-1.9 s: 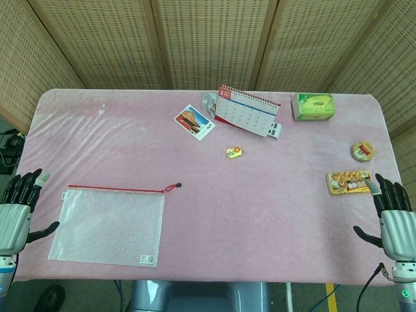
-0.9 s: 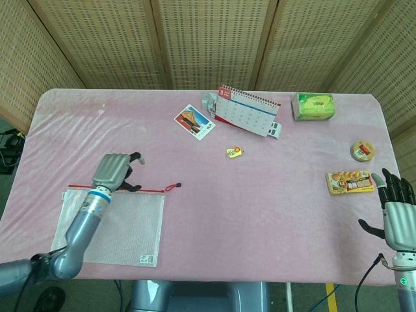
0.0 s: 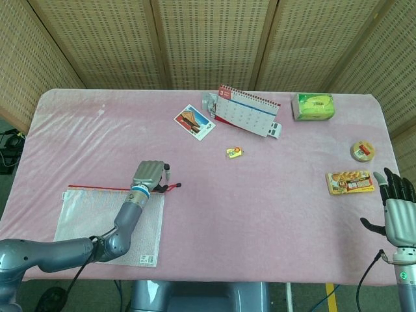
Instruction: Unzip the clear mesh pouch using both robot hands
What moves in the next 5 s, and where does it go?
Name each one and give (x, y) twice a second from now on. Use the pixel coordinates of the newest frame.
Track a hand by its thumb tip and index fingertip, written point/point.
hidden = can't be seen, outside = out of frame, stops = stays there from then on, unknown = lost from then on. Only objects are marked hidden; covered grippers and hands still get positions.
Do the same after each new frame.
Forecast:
clear mesh pouch with red zipper: (109, 226) (109, 226) (109, 226) (109, 226) (109, 226) (129, 217) (155, 207) (173, 204) (184, 202) (189, 203) (189, 203)
left robot hand: (167, 187)/(168, 179) (174, 190)/(176, 183) (173, 188)/(174, 183) (173, 187)/(174, 184) (174, 187)/(175, 184) (188, 180)/(189, 177) (203, 172)/(203, 169) (221, 172)/(221, 169) (232, 173)/(233, 170) (237, 175)/(237, 172) (235, 172)/(235, 169)
right robot hand: (361, 218)/(374, 172) (363, 218)/(377, 172) (364, 218)/(378, 172) (364, 218)/(379, 172) (365, 218)/(380, 172) (346, 213)/(357, 166) (302, 210)/(300, 181) (260, 204)/(258, 178) (244, 196)/(246, 174) (236, 190)/(240, 172) (233, 189)/(239, 175)

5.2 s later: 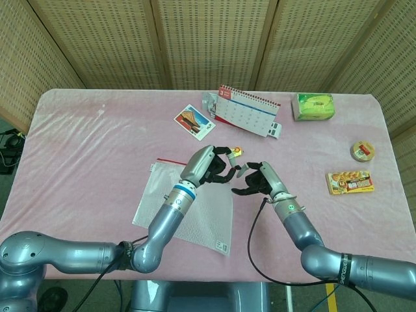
clear mesh pouch with red zipper: (188, 203) (190, 200) (192, 201) (194, 201) (198, 198) (200, 196) (205, 191) (215, 183) (224, 177) (218, 174) (213, 173)
left robot hand: (234, 169)/(234, 166) (235, 169)/(235, 166) (238, 174)/(238, 171) (238, 174)/(238, 171) (234, 171)/(234, 168) (219, 163)/(218, 160) (200, 155)/(199, 151) (168, 144)/(167, 141) (141, 138)/(139, 136) (130, 141)/(121, 111) (89, 167)/(74, 118)
right robot hand: (232, 190)/(237, 176) (232, 189)/(237, 175) (231, 187)/(237, 175) (234, 184)/(239, 176) (233, 181)/(237, 179) (235, 180)/(240, 178) (240, 173)/(246, 171) (257, 163)/(263, 161) (273, 159)/(280, 156) (283, 169)/(293, 140) (321, 190)/(332, 139)

